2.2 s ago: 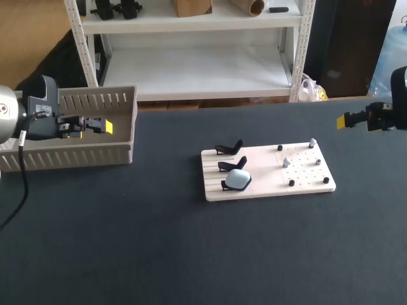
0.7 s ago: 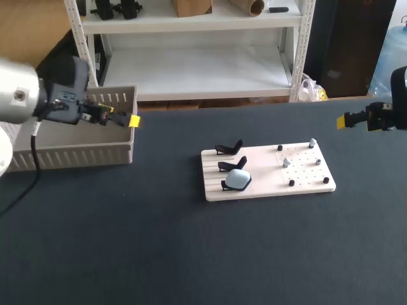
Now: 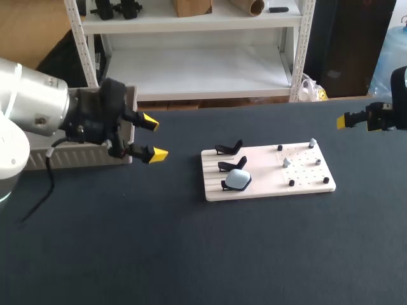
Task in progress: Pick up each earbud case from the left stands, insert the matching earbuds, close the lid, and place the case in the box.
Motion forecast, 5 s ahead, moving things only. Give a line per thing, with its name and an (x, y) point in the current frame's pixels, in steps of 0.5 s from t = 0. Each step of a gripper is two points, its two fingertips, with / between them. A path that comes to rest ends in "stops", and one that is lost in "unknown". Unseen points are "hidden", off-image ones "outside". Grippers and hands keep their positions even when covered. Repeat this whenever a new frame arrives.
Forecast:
robot's left gripper: (157, 127)/(165, 154) (168, 140)/(171, 170) (186, 159)/(188, 187) (208, 165)/(211, 185) (218, 169)/(221, 185) (224, 170)/(226, 184) (229, 171)/(231, 184) (232, 171)/(234, 184) (234, 173)/(236, 185) stops

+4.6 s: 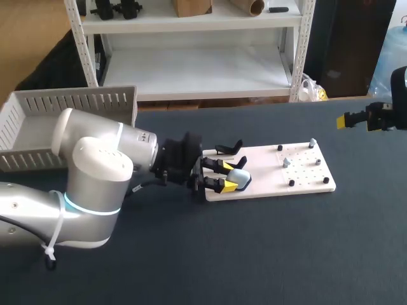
light blue earbud case: (238, 179) (238, 177) (232, 169) (228, 161) (228, 158) (229, 158) (236, 159) (237, 159) (234, 158) stops
robot's left gripper: (235, 173)/(236, 185) (236, 174)/(237, 184) (232, 170)/(232, 177) (227, 161)/(227, 168) (227, 159)/(227, 166) (228, 159)/(227, 166) (239, 162)/(239, 170) (237, 157)/(237, 166) stops
robot's right gripper: (340, 125)/(368, 127) (340, 125)/(368, 127) (340, 125)/(368, 127) (340, 125)/(368, 127) (340, 125)/(368, 127) (340, 125)/(368, 127) (340, 125)/(368, 127) (334, 126)/(361, 125) (310, 145)/(335, 136) (290, 160)/(315, 147) (262, 173)/(288, 158)

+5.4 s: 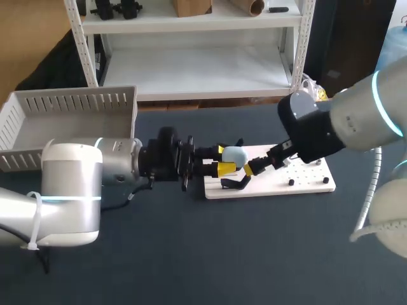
robot's right gripper: (248, 170)/(275, 156) (239, 168)/(266, 154) (237, 164)/(265, 151) (239, 162)/(267, 149) (240, 151)/(268, 139) (271, 128)/(298, 111) (306, 139)/(334, 116) (310, 144)/(334, 124) (307, 145)/(326, 130) (308, 143)/(324, 133) (312, 145)/(324, 137)

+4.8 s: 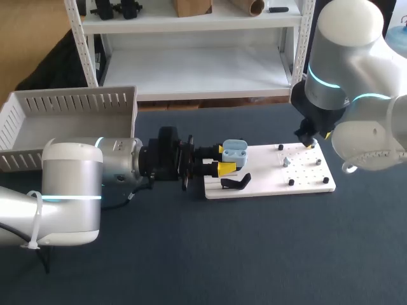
light blue earbud: (314, 142) (314, 142) (314, 142) hidden hidden hidden hidden (307, 139) (303, 143) (292, 142) (273, 141)
robot's right gripper: (310, 145)/(323, 136) (311, 146)/(323, 138) (311, 147)/(322, 140) (312, 147)/(321, 141) (315, 146)/(319, 143) (317, 138)/(322, 135) (315, 135)/(320, 131) (302, 141)/(308, 136) (302, 141)/(308, 137) (285, 143)/(292, 140) (270, 144)/(278, 140)

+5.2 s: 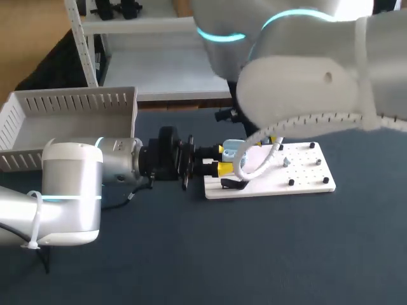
light blue earbud: (265, 140) (261, 136) (265, 139) (255, 143) (247, 143) (240, 143) (239, 145) (239, 146) (240, 147) (240, 149) (240, 151)
robot's right gripper: (264, 142)/(272, 140) (259, 140)/(267, 142) (263, 144)/(271, 145) (251, 145)/(259, 146) (242, 145)/(250, 146) (238, 147)/(246, 148) (237, 150)/(244, 150) (238, 150)/(245, 151) (239, 150)/(247, 151) (240, 152)/(248, 153) (235, 151)/(249, 152)

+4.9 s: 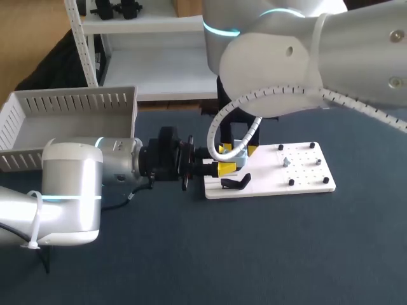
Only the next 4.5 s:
light blue earbud: (287, 161) (287, 161) (287, 161) (287, 161) (287, 161) (287, 161) (287, 161) (287, 161) (291, 155) (299, 146)
robot's right gripper: (236, 152)/(250, 154) (246, 138)/(259, 139) (288, 127)/(306, 130) (294, 148)/(309, 153) (283, 160)/(298, 165) (282, 162)/(297, 169) (283, 161)/(295, 166) (285, 162)/(291, 164) (285, 157)/(291, 159) (299, 144)/(306, 147)

